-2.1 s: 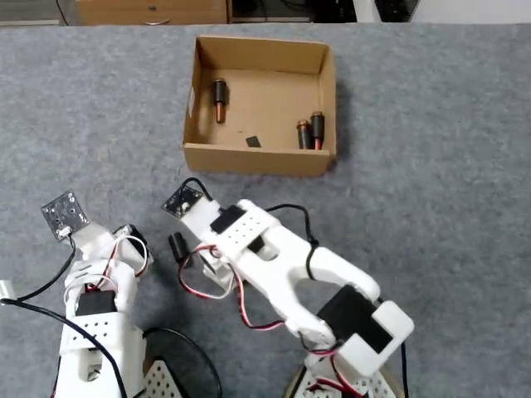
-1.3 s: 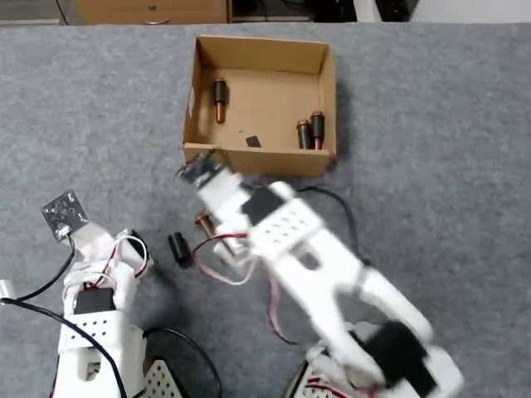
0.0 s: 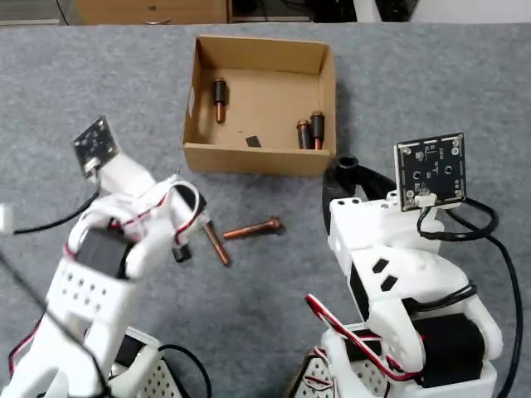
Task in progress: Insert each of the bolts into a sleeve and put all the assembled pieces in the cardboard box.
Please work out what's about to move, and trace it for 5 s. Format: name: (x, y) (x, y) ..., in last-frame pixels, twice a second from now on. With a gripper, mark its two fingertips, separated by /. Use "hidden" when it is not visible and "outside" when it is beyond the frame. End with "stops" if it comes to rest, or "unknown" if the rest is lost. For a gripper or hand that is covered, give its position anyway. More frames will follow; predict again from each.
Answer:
black sleeve: (346, 169) (344, 172) (339, 177) (339, 177) (337, 176) (335, 177) (334, 178) (325, 187) (303, 208) (277, 220) (264, 224)
copper bolt: (215, 240) (215, 240) (215, 240) (215, 240) (212, 232) (202, 197) (192, 177) (193, 197) (225, 197) (234, 173) (235, 177)
left gripper: (174, 193)/(191, 187) (189, 216)/(209, 206) (196, 232)/(217, 221) (199, 238)/(219, 227) (201, 226)/(212, 219) (191, 190)/(202, 183) (180, 158)/(192, 153) (181, 167)/(194, 163) (211, 173)/(228, 172) (220, 154)/(238, 154) (220, 159)/(239, 159)
right gripper: (334, 168)/(358, 168) (332, 172)/(356, 172) (327, 177)/(351, 177) (327, 177)/(351, 177) (324, 176)/(348, 176) (322, 177)/(346, 177) (322, 178)/(346, 178) (313, 187)/(336, 186) (291, 209)/(314, 204) (265, 221)/(288, 215) (252, 225)/(274, 219)

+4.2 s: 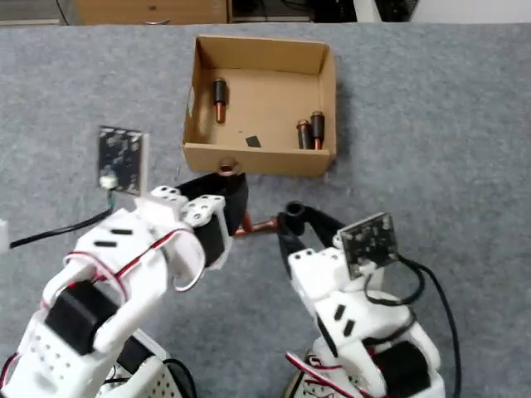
black sleeve: (295, 216) (265, 223) (260, 227) (248, 236) (247, 237) (246, 238) (247, 237) (271, 211) (303, 162) (314, 89) hidden
copper bolt: (237, 197) (231, 157) (236, 186) (237, 198) (237, 204) (236, 215) (239, 215) (268, 204) (303, 166) (314, 96) (301, 80)
left gripper: (223, 175)/(241, 175) (217, 140)/(236, 139) (222, 167)/(241, 168) (224, 177)/(243, 178) (224, 184)/(243, 186) (221, 201)/(242, 203) (227, 207)/(255, 211) (209, 210)/(240, 214) (171, 211)/(193, 214) (118, 215)/(128, 217) (95, 232)/(105, 233)
right gripper: (283, 217)/(305, 211) (254, 224)/(276, 218) (249, 228)/(270, 222) (237, 239)/(257, 229) (237, 240)/(257, 229) (236, 240)/(256, 230) (237, 240)/(257, 229) (261, 208)/(283, 202) (291, 157)/(316, 155) (301, 89)/(326, 88) (291, 74)/(311, 73)

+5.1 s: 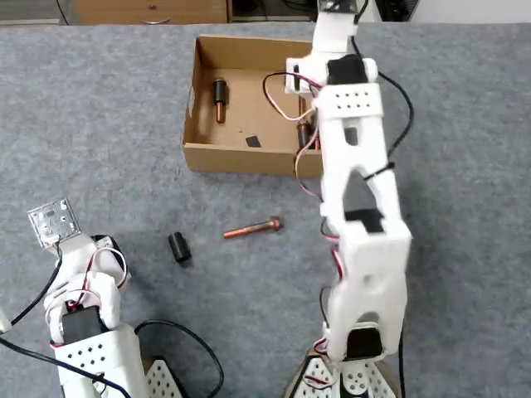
copper bolt: (302, 93) (295, 122) (292, 125) (279, 124) (265, 123) (257, 123) stops
copper bolt with black sleeve: (305, 139) (305, 139) hidden hidden hidden (278, 129) stops
left gripper: (96, 238)/(107, 238) (96, 239)/(107, 239) (96, 239)/(107, 239) (96, 239)/(107, 239) (96, 239)/(107, 239) (88, 246)/(99, 245) (67, 264)/(77, 261) (46, 281)/(56, 277) (33, 292)/(43, 287) stops
right gripper: (293, 86)/(311, 85) (286, 115)/(304, 114) (282, 119)/(303, 118) (284, 103)/(309, 100) (285, 86)/(316, 82) (269, 97)/(301, 90) (227, 148)/(256, 137) (185, 199)/(211, 185) (161, 235)/(186, 219) (166, 248)/(190, 233) (170, 251)/(189, 241)

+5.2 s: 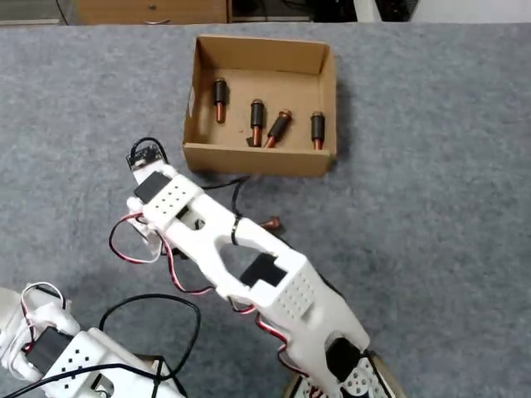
black sleeve: (179, 247) (173, 245) hidden hidden (454, 113) (436, 172) (432, 205) (432, 219) (429, 214) stops
left gripper: (33, 294)/(43, 289) (33, 295)/(43, 290) (33, 295)/(43, 290) (44, 274)/(54, 270) (73, 220)/(85, 218) (122, 175)/(138, 175) (193, 176)/(210, 182) (249, 208)/(258, 223) (253, 223)/(260, 241) stops
right gripper: (171, 250)/(187, 242) (164, 248)/(180, 239) (205, 168)/(223, 160) (335, 96)/(361, 97) (432, 106)/(466, 119) (417, 163)/(448, 178) (413, 196)/(445, 212) (414, 208)/(444, 225) (412, 203)/(441, 221) stops

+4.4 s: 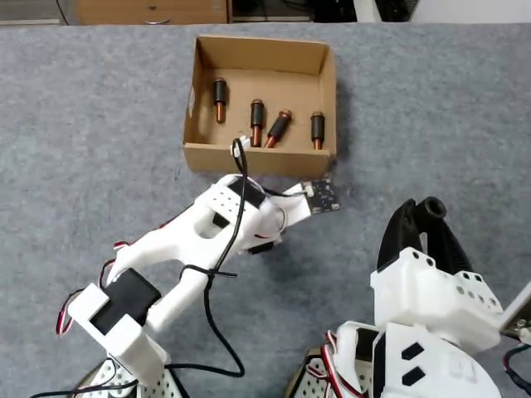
black sleeve: (429, 214) (428, 213) (426, 211) (426, 211) (426, 211) (426, 211) (425, 211) (425, 211) (425, 211) (425, 211) (417, 208)
copper bolt: hidden hidden hidden hidden (254, 228) (253, 225) (252, 225) (252, 225) (252, 225) (255, 220) (249, 194)
left gripper: (253, 224)/(260, 243) (256, 223)/(262, 241) (260, 222)/(265, 239) (262, 215)/(268, 232) (263, 207)/(269, 224) (256, 202)/(263, 220) (255, 210)/(262, 228) (257, 214)/(262, 229) (258, 216)/(263, 228) (260, 212)/(265, 222) (249, 183)/(258, 190)
right gripper: (412, 203)/(441, 221) (410, 202)/(440, 219) (409, 201)/(439, 218) (409, 201)/(439, 218) (409, 201)/(439, 218) (409, 201)/(439, 218) (408, 200)/(438, 217) (407, 200)/(437, 217) (407, 200)/(437, 217) (407, 200)/(437, 217) (400, 199)/(430, 215)

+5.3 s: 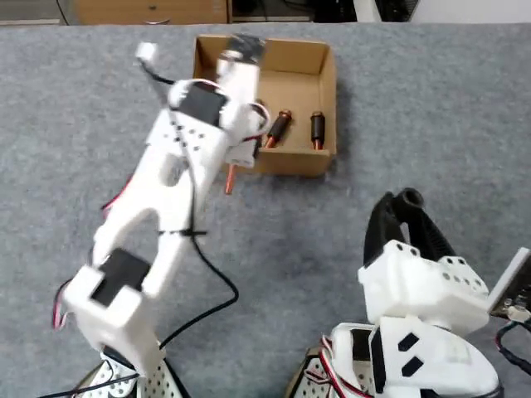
black sleeve: (407, 205) (344, 211) (282, 216) (219, 222) (223, 236) (225, 248) (224, 248) (222, 252) (219, 258) (218, 263) (218, 267)
copper bolt: (233, 165) (209, 177) (184, 190) (159, 202) (159, 202) (167, 197) (187, 207) (199, 220) (198, 226) (198, 233) (199, 240)
left gripper: (230, 152)/(242, 154) (201, 166)/(216, 167) (173, 179)/(189, 179) (144, 193)/(163, 192) (146, 192)/(163, 190) (156, 188)/(170, 185) (175, 199)/(190, 196) (186, 208)/(203, 208) (185, 215)/(203, 214) (185, 223)/(202, 222) (186, 232)/(204, 231)
right gripper: (389, 197)/(419, 211) (329, 207)/(356, 213) (269, 218)/(293, 214) (208, 229)/(230, 216) (213, 242)/(233, 230) (214, 252)/(234, 241) (212, 251)/(233, 240) (211, 257)/(231, 245) (208, 263)/(228, 250) (208, 267)/(227, 254) (208, 272)/(227, 258)

